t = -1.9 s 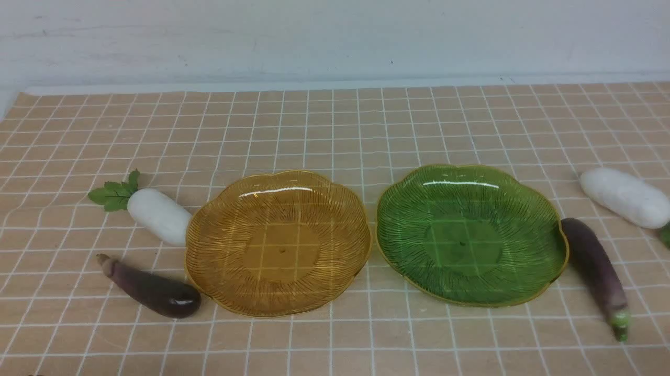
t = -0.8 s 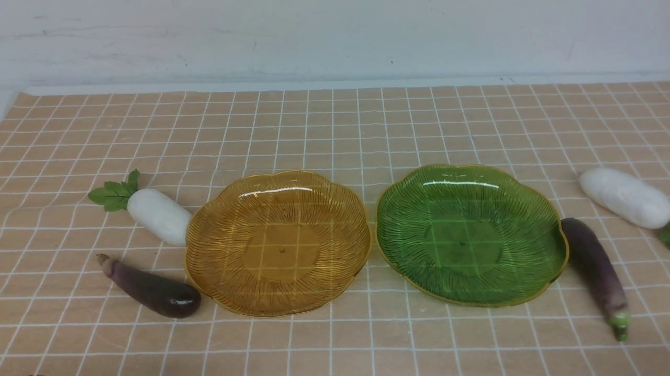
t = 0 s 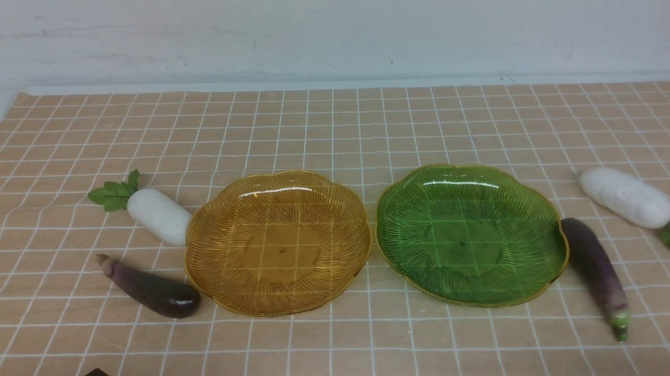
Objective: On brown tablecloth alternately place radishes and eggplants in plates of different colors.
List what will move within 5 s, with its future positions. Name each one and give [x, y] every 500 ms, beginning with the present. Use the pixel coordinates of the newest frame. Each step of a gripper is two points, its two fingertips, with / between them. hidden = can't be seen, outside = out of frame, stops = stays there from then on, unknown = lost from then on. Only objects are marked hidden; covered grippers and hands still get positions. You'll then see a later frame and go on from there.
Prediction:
purple eggplant with green stem: [596, 273] [596, 273] [596, 273] [596, 273] [616, 223] [522, 213] [464, 220] [474, 215] stops
white radish with green leaves: [629, 200] [629, 200] [629, 200] [629, 200] [629, 200] [629, 200] [629, 200] [629, 200] [629, 194] [630, 100] [350, 170]
robot's right gripper: outside outside [635, 280]/outside [590, 305]/[633, 298] [630, 272]/[659, 269] [480, 238]/[502, 232] [505, 223]/[549, 210] [624, 190]/[644, 183] [609, 223]/[642, 211] [536, 113]/[569, 115] [307, 222]/[335, 210]

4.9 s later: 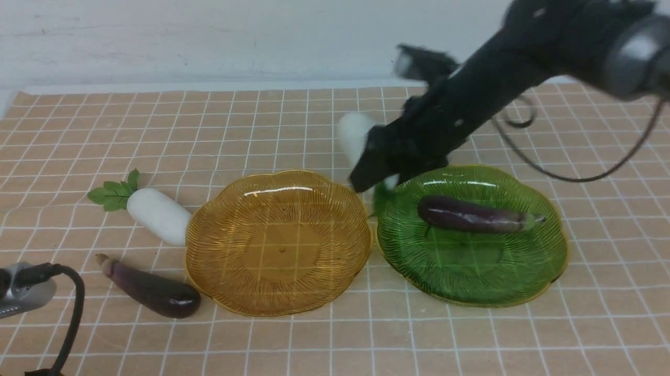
white radish with green leaves: [368, 156] [277, 230] [265, 245] [253, 258] [245, 263] stops
white radish with green leaves: [153, 212] [153, 212] [153, 212] [153, 212] [153, 213] [151, 187] [208, 187] [282, 214] [309, 234] [289, 250] [293, 248]
robot's left gripper: outside outside [30, 302]/[67, 284] [119, 221]/[163, 201] [153, 230]/[189, 205] [158, 195]/[180, 180] [277, 219]/[308, 206] [199, 205]/[238, 184] [95, 253]/[99, 252] [86, 280]/[139, 260] [100, 301]/[142, 283]
robot's right gripper: [331, 205]/[360, 198] [290, 244]/[326, 216] [346, 156]/[364, 144] [509, 200]/[509, 199] [504, 204]/[504, 204] [508, 202]/[509, 202] [512, 202]/[513, 202] [512, 201]/[512, 201] [494, 200]/[494, 200] stops

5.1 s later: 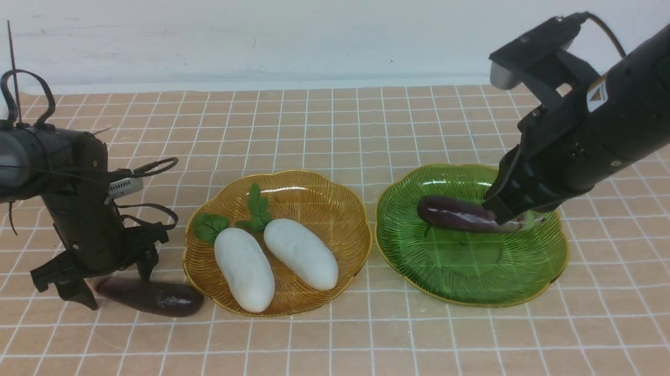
dark purple eggplant: [149, 296] [93, 282] [320, 186] [379, 216] [439, 245] stops
robot's left gripper: [106, 300]/[137, 287] [118, 158]/[136, 153] [367, 155]/[381, 149] [431, 186]/[455, 176] [417, 131]/[420, 131] [395, 122]/[395, 122] [322, 104]/[322, 104] [275, 60]/[275, 60] [163, 123]/[163, 123] [73, 276]/[73, 276] [69, 326]/[69, 326]
robot's right gripper: [494, 205]/[494, 204] [536, 204]/[536, 204] [638, 173]/[638, 172] outside outside outside outside outside stops

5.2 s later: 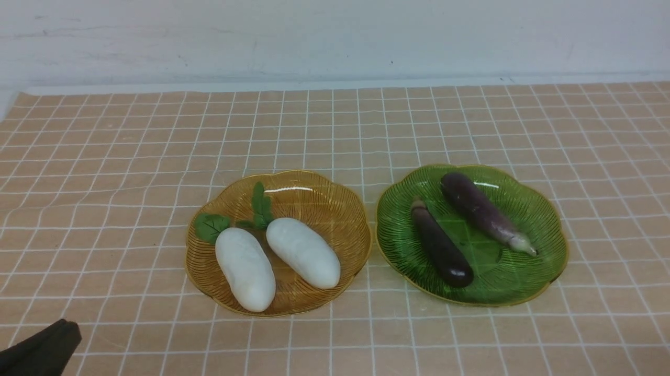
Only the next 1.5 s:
robot's left gripper: [79, 336]/[79, 336] outside outside outside

